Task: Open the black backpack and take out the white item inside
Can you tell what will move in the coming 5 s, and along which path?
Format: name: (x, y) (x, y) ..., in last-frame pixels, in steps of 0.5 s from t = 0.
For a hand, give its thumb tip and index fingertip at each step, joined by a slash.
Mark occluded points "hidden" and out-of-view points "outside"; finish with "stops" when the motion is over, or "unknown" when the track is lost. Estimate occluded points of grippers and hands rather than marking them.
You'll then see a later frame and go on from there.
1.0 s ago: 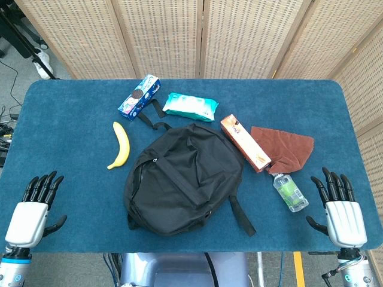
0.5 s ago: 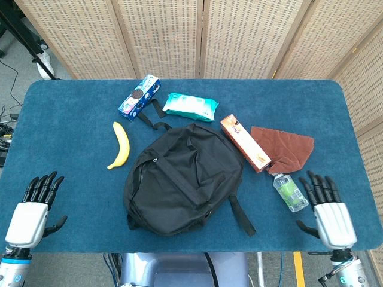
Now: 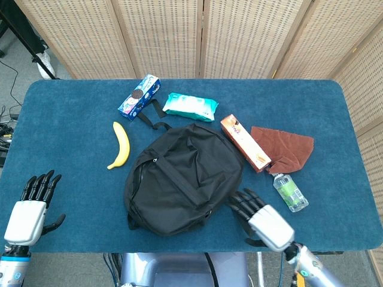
left robot hand: (64, 215)/(60, 175) (63, 213)/(59, 173) (62, 213)/(58, 173) (66, 215)/(64, 175) (85, 221)/(90, 183) (107, 227)/(119, 191) (137, 222)/(152, 193) (162, 206)/(169, 187) (172, 200)/(177, 182) (177, 195)/(181, 176) (178, 190)/(182, 173)
right robot hand: (246, 240)/(229, 204) (203, 243)/(174, 217) (184, 239)/(158, 218) (175, 223)/(161, 206) (172, 205)/(165, 188) (175, 191)/(170, 174) (175, 187)/(170, 170) (176, 190)/(171, 171) (178, 190)/(172, 169) (176, 192)/(171, 170) (176, 194)/(170, 171)

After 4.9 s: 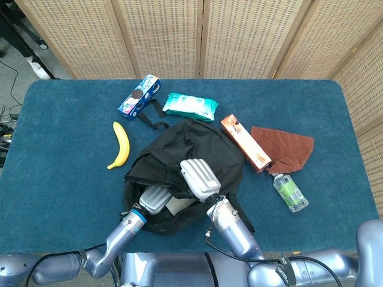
white notebook with yellow spine: (181, 187) (183, 181) (184, 178) (184, 174) (181, 175) (171, 187) (148, 193) (102, 171) (99, 169) (98, 161) (98, 156)
yellow banana: (122, 146) (122, 146) (122, 146) (122, 146) (122, 146) (122, 146) (122, 146) (122, 146) (122, 146) (127, 145) (130, 145)
left robot hand: (178, 191)/(182, 173) (178, 185)/(181, 170) (178, 182)/(181, 170) (178, 180)/(180, 168) (171, 181)/(172, 171) (159, 181)/(156, 174) (130, 184)/(135, 176) (77, 166)/(86, 156) (84, 158)/(92, 144) (89, 150)/(95, 125) (81, 156)/(85, 125)
right robot hand: (176, 194)/(171, 171) (175, 195)/(169, 172) (176, 194)/(171, 171) (178, 193)/(172, 170) (184, 186)/(178, 164) (195, 177)/(189, 156) (202, 175)/(197, 156) (205, 176)/(202, 157) (206, 179)/(202, 159) (203, 188)/(194, 168) (222, 197)/(208, 180)

